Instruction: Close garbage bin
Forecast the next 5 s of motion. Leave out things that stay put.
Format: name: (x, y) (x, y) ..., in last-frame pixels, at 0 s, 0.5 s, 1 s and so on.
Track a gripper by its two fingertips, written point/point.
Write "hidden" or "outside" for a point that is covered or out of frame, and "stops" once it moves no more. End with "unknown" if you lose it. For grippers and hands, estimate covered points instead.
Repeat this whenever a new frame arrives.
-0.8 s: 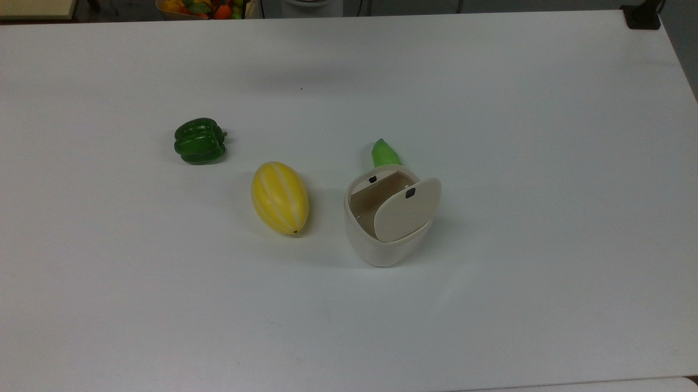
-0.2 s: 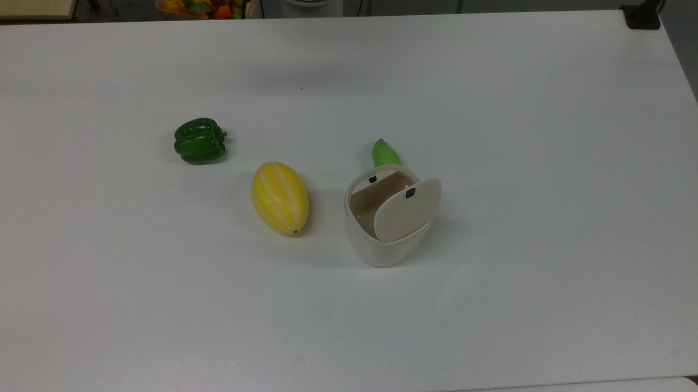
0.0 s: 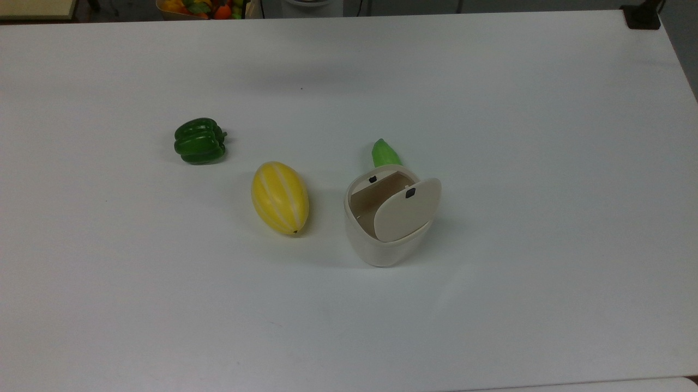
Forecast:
gripper: outside/(226, 6) outside/(226, 5) outside/(226, 6) (189, 6)/(213, 10) (205, 12)/(206, 12) (229, 25)/(229, 25) (270, 40)/(270, 40) (311, 96)/(312, 95) (340, 136)/(341, 136) (373, 146)/(373, 146) (396, 186)/(396, 186)

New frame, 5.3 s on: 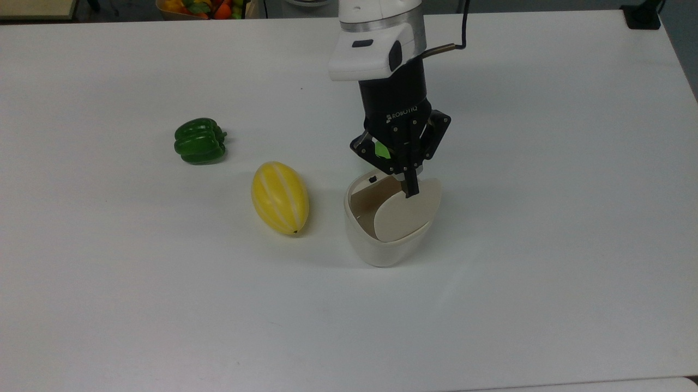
beige garbage bin lid: (408, 210) (408, 210) (407, 209) (402, 205) (395, 203) stops
gripper: (411, 193)/(411, 193) (417, 202)/(417, 202) (414, 204)/(415, 204) (404, 194)/(405, 194) (391, 194)/(392, 194) (387, 196)/(387, 196) (386, 198)/(386, 198) (386, 198)/(386, 198) (364, 175)/(364, 175) (293, 94)/(296, 93) (213, 40)/(256, 43)

